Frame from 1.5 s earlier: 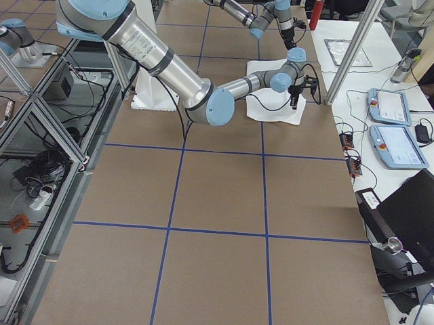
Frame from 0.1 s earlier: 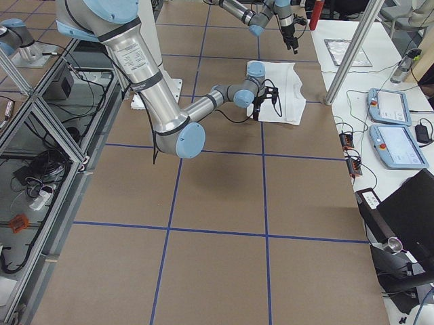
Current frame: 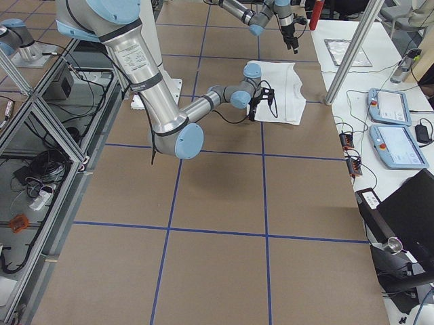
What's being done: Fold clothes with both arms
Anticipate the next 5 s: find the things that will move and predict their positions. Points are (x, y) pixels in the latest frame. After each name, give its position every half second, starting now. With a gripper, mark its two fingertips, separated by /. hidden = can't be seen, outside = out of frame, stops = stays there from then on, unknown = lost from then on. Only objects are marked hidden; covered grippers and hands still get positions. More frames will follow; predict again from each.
white folded shirt: (275, 93) (276, 93) (276, 93) (269, 97) (254, 106) (240, 114) (227, 119) (217, 121) (206, 122) (201, 123) (201, 123)
robot's left gripper: (289, 50)/(295, 54) (289, 49)/(295, 53) (289, 49)/(294, 53) (289, 49)/(295, 53) (289, 49)/(295, 53) (289, 49)/(295, 53) (288, 48)/(294, 52) (287, 48)/(293, 52) (286, 48)/(291, 51) (262, 57)/(267, 59) (226, 72)/(233, 75)
robot's right gripper: (255, 108)/(253, 121) (249, 111)/(247, 122) (250, 114)/(249, 115) (253, 115)/(253, 115) (238, 120)/(238, 121) (204, 117)/(204, 117) (170, 115)/(170, 115) (154, 116)/(153, 116) (166, 107)/(161, 114) (191, 91)/(186, 102) (210, 84)/(207, 96)

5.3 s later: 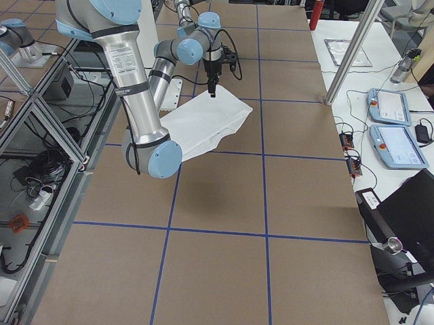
white folded shirt: (201, 123) (201, 123) (201, 123) (201, 123) (202, 123) (203, 122) (214, 116) (228, 109) (241, 102) (246, 102) (250, 101)
robot's left gripper: (209, 78)/(217, 82) (209, 84)/(215, 89) (212, 84)/(218, 89) (213, 86)/(218, 89) (215, 88)/(217, 90) (218, 88)/(218, 88) (234, 80)/(234, 80) (253, 73)/(253, 74) (273, 77)/(273, 78) (285, 80)/(285, 80) (289, 80)/(289, 80)

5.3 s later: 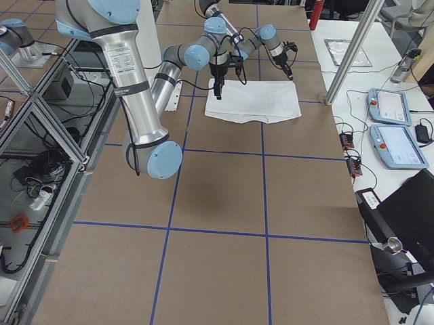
robot's left gripper: (290, 78)/(292, 80) (291, 70)/(296, 75) (279, 62)/(283, 66) (266, 50)/(269, 54) (255, 43)/(257, 47) (253, 45)/(255, 49) (253, 46)/(255, 49) stops
robot's right gripper: (222, 86)/(220, 99) (224, 87)/(222, 100) (229, 87)/(228, 99) (239, 93)/(238, 103) (246, 99)/(246, 109) (246, 104)/(246, 113) (245, 106)/(245, 115) (245, 107)/(246, 116) (245, 108)/(245, 117) stops

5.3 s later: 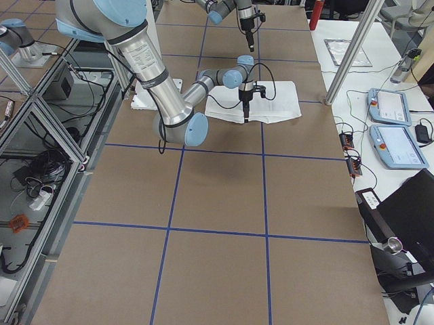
robot's left gripper: (251, 49)/(252, 52) (250, 50)/(251, 54) (249, 51)/(251, 54) (249, 50)/(250, 54) (249, 51)/(250, 54) (249, 51)/(250, 55) (249, 52)/(250, 55) (249, 52)/(251, 56) (243, 56)/(245, 59) (222, 66)/(226, 70) (210, 77)/(214, 82)
robot's right gripper: (245, 114)/(246, 122) (247, 123)/(248, 132) (246, 119)/(248, 128) (237, 107)/(240, 116) (229, 107)/(232, 116) (229, 111)/(232, 119) (228, 115)/(231, 123) (225, 122)/(228, 130) (223, 114)/(226, 123) (221, 101)/(223, 112) (220, 97)/(221, 108)

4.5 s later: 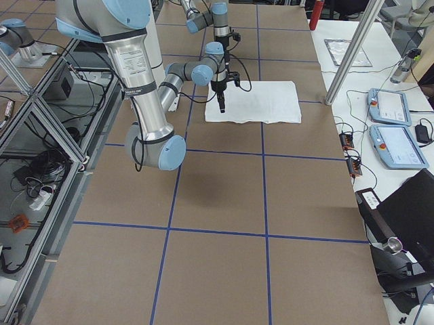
robot's left gripper: (222, 66)/(226, 70) (210, 77)/(214, 82) (211, 79)/(215, 84) (212, 80)/(216, 85) (213, 82)/(215, 85) (214, 83)/(215, 85) stops
robot's right gripper: (221, 102)/(223, 112) (220, 97)/(221, 108) (220, 97)/(221, 108) (221, 97)/(222, 108) (221, 97)/(222, 109) (221, 98)/(222, 109) (219, 97)/(217, 108) (217, 95)/(210, 105) (217, 102)/(206, 109) (213, 108)/(202, 115) (214, 109)/(203, 116)

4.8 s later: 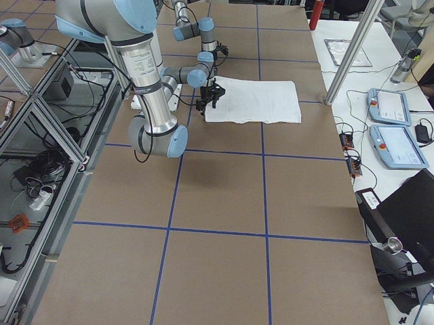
white folded shirt: (253, 101) (253, 101) (253, 101) (252, 102) (250, 102) (242, 99) (235, 96) (224, 92) (223, 91) (227, 91) (232, 91)
robot's left gripper: (214, 82)/(214, 82) (214, 82)/(215, 82) (214, 82)/(215, 82) (214, 82)/(215, 82) (214, 82)/(214, 82) (212, 76)/(212, 76) (201, 67)/(201, 67) (186, 57)/(186, 57) (187, 55)/(187, 55) (203, 50)/(203, 50) (219, 53)/(219, 54)
robot's right gripper: (214, 109)/(203, 115) (213, 110)/(203, 116) (213, 110)/(203, 116) (210, 111)/(206, 113) (211, 109)/(210, 109) (211, 103)/(210, 104) (198, 95)/(197, 96) (184, 86)/(183, 87) (192, 83)/(191, 84) (211, 81)/(210, 82) (230, 80)/(229, 81)

